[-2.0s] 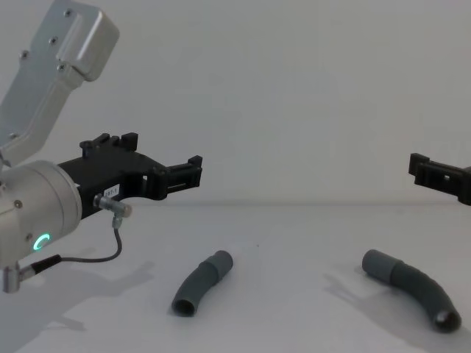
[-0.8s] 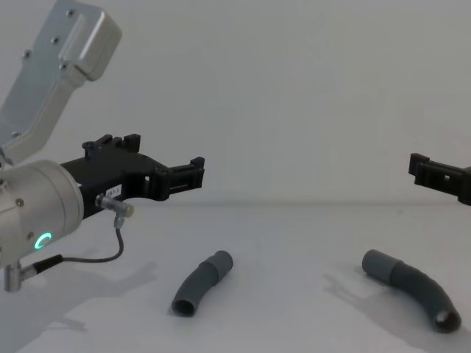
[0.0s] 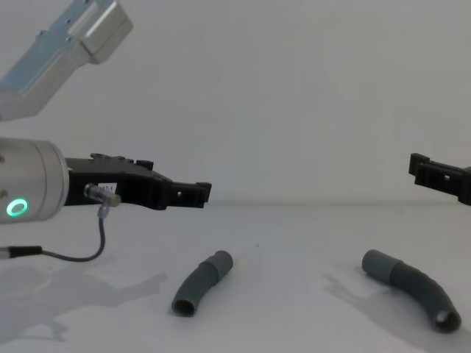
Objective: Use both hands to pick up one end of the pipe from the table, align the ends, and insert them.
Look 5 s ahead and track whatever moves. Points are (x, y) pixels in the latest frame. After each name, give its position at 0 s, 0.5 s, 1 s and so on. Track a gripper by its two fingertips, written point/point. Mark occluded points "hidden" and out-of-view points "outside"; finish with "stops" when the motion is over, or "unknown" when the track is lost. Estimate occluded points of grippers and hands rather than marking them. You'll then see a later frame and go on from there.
gray hose with white connector: (204, 280) (204, 280) (204, 280) (204, 280) (204, 280) (204, 280) (203, 280) (195, 274) stops
robot's left gripper: (148, 166)/(203, 189) (155, 180)/(205, 206) (160, 206)/(209, 229) (167, 231)/(216, 251) (170, 243)/(219, 264) (173, 249)/(221, 271) (177, 256)/(224, 278) (189, 263)/(215, 275) (193, 264)/(210, 273) stops
robot's right gripper: (418, 169)/outside (418, 169)/outside (418, 169)/outside (418, 169)/outside (418, 169)/outside (418, 169)/outside (418, 169)/outside (418, 169)/outside (418, 169)/outside (409, 188)/outside (395, 213)/(454, 196)

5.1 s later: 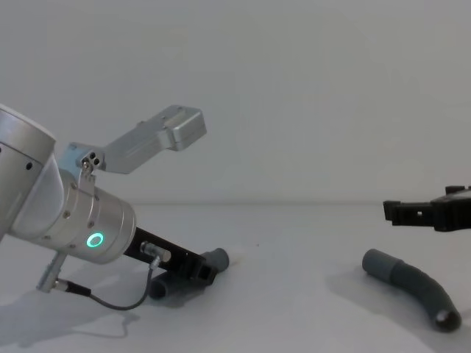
gray hose with white connector: (194, 272) (194, 272) (194, 272) (194, 272) (194, 272) (194, 272) (194, 272) (194, 272) (194, 272) (202, 259) (219, 224)
gray hose with wide socket: (414, 285) (414, 285) (414, 285) (414, 285) (414, 285) (414, 285) (414, 285) (413, 287) (411, 288) (407, 278) (399, 244)
robot's left gripper: (193, 265)/(210, 273) (193, 265)/(210, 273) (193, 265)/(210, 273) (193, 265)/(210, 273) (193, 265)/(210, 273) (193, 265)/(210, 273) (193, 265)/(210, 273) (193, 265)/(210, 273) (193, 265)/(210, 273) (196, 262)/(214, 271) (220, 216)/(238, 225)
robot's right gripper: (394, 217)/(452, 199) (392, 241)/(446, 219) (388, 254)/(439, 231) (384, 272)/(432, 248) (381, 291)/(426, 264) (383, 301)/(427, 275) (386, 304)/(430, 280) (396, 300)/(422, 286) (404, 296)/(417, 289) (403, 294)/(416, 287) (388, 253)/(400, 246)

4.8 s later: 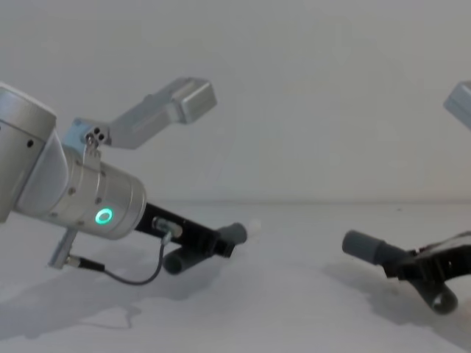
gray hose with white connector: (210, 246) (231, 192) (241, 155) (243, 155) (246, 154) (250, 155) (257, 162) (264, 166) (269, 169) (273, 172) (277, 175)
gray hose with wide socket: (403, 266) (395, 212) (399, 175) (406, 180) (412, 184) (416, 188) (417, 184) (418, 182) (416, 180) (413, 178) (410, 176)
robot's left gripper: (211, 237)/(228, 246) (234, 182)/(250, 193) (242, 142)/(255, 155) (233, 134)/(243, 150) (242, 138)/(248, 157) (252, 146)/(257, 167) (258, 152)/(262, 173) (264, 157)/(268, 178) (266, 160)/(270, 182) (269, 164)/(273, 185) (275, 166)/(280, 187)
robot's right gripper: (394, 275)/(407, 268) (382, 216)/(394, 208) (389, 177)/(398, 167) (415, 173)/(418, 159) (420, 193)/(419, 176) (415, 202)/(413, 185) (415, 197)/(413, 181) (415, 194)/(414, 179) (411, 194)/(411, 179) (408, 189)/(408, 175) (405, 188)/(404, 173)

